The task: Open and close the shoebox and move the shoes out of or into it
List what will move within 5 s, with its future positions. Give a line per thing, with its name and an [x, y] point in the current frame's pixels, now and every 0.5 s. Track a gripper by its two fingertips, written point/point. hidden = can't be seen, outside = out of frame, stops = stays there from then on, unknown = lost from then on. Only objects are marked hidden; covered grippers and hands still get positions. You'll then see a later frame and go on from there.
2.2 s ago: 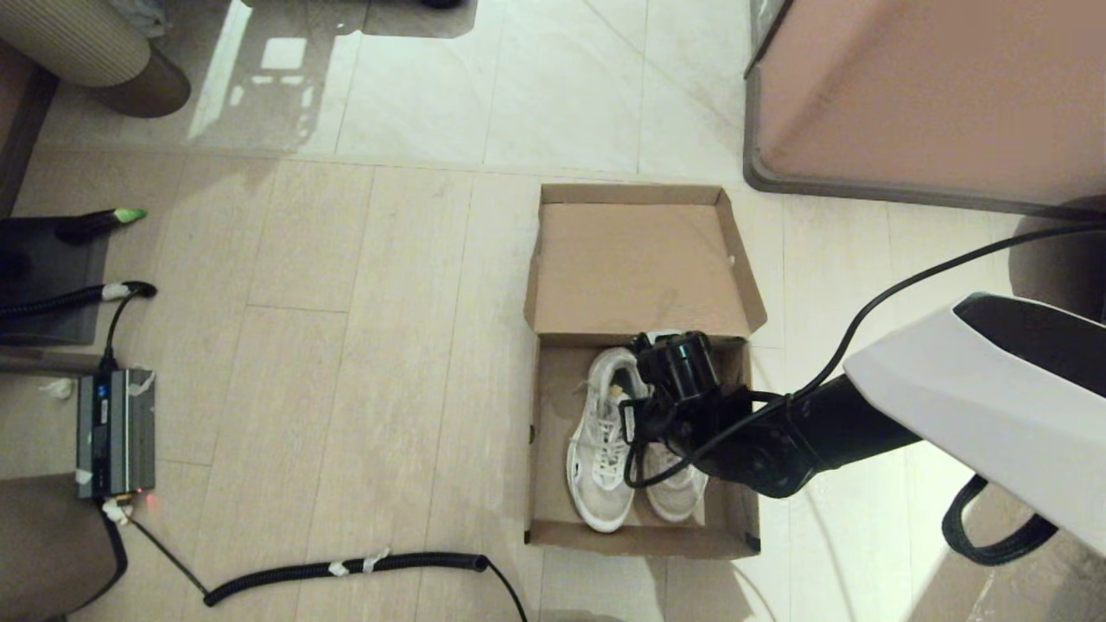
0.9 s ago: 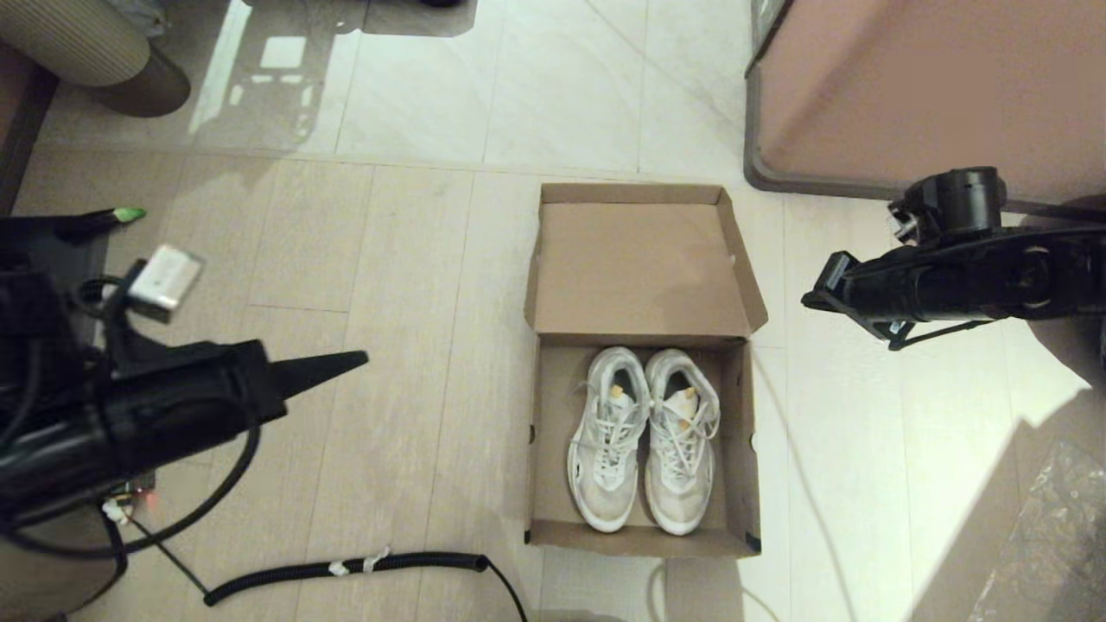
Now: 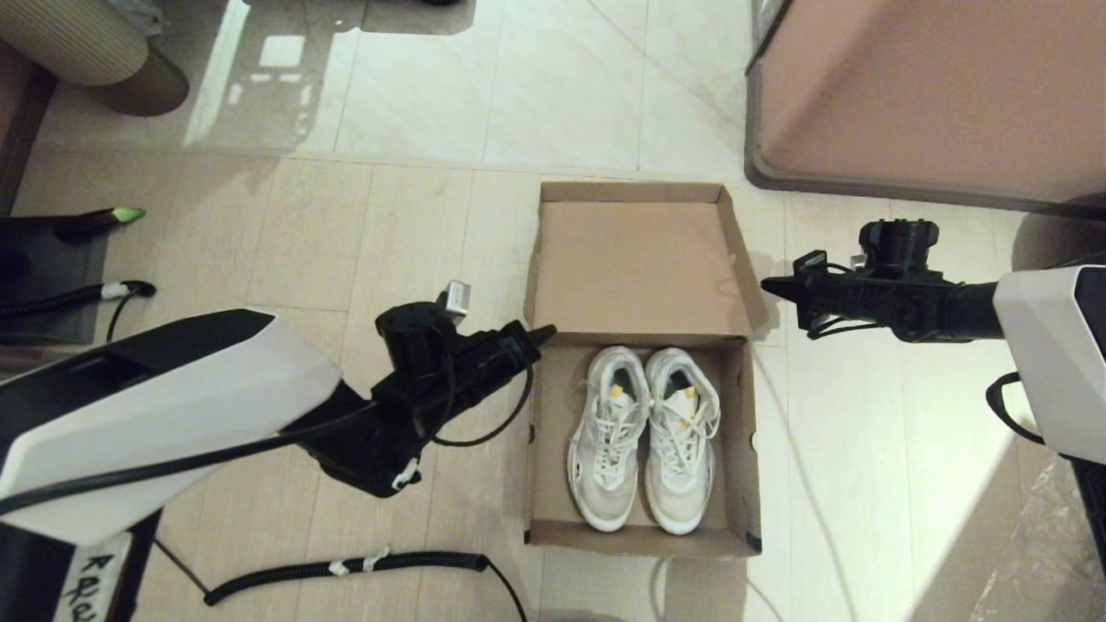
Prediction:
brown cardboard shoebox: [643, 370] [643, 370] [643, 370] [643, 366] [641, 352] [640, 326] [649, 321] [657, 334] [660, 343] [666, 371] [669, 403]
robot's left gripper: [551, 338]/[552, 337] [573, 357]/[574, 357] [592, 369]/[593, 368] [598, 373]/[600, 373] [610, 378]/[612, 378] [616, 382]/[618, 381] [626, 384]/[627, 383] [634, 380]/[636, 379] [567, 399]/[569, 399] [400, 283]/[401, 282] [456, 192]/[457, 191]
robot's right gripper: [769, 279]/[769, 281] [754, 285]/[754, 287] [734, 294]/[733, 296] [730, 292]/[729, 294] [732, 290]/[731, 292] [739, 275]/[737, 277] [745, 261]/[744, 263] [752, 252]/[750, 254] [755, 251]/[754, 253] [755, 272]/[754, 275] [774, 276]/[774, 279]

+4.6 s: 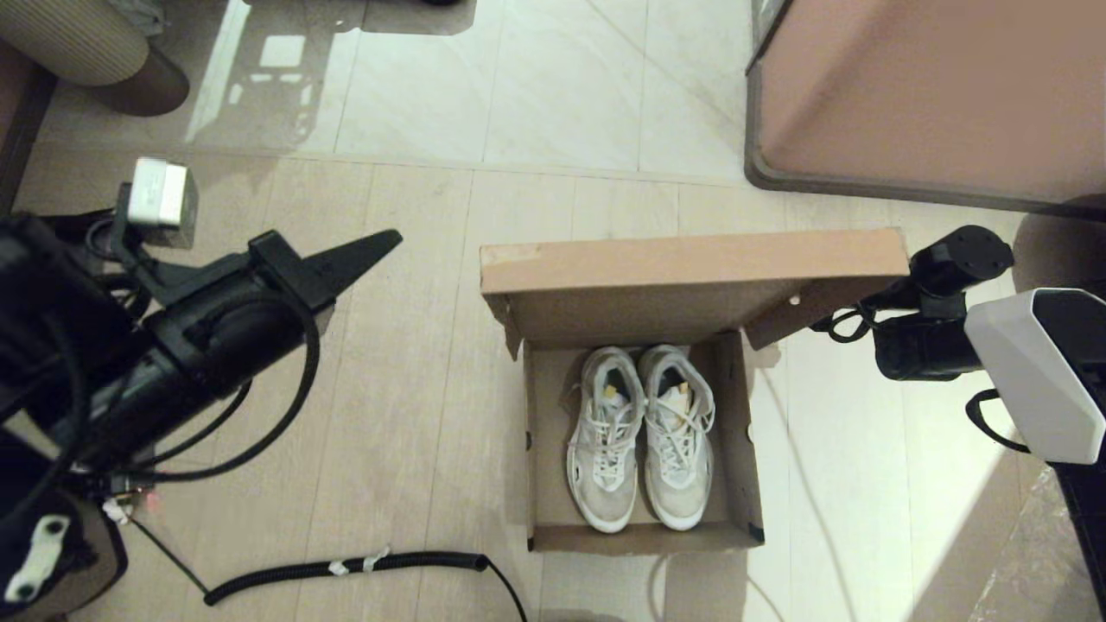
brown cardboard shoebox: [667, 378] [669, 409] [665, 436] [650, 447] stops
robot's left gripper: [398, 254]/[399, 253] [477, 192]/[478, 191] [552, 223]/[553, 222] [618, 335]/[620, 335] [466, 317]/[468, 316] [237, 399]/[239, 399] [172, 618]/[175, 619] outside stops
robot's right gripper: [757, 274]/[756, 276] [780, 279]/[779, 281] [784, 299]/[784, 302] [812, 301]/[811, 304] [936, 250]/[933, 255] outside outside outside outside [1003, 526]/[1000, 528] outside

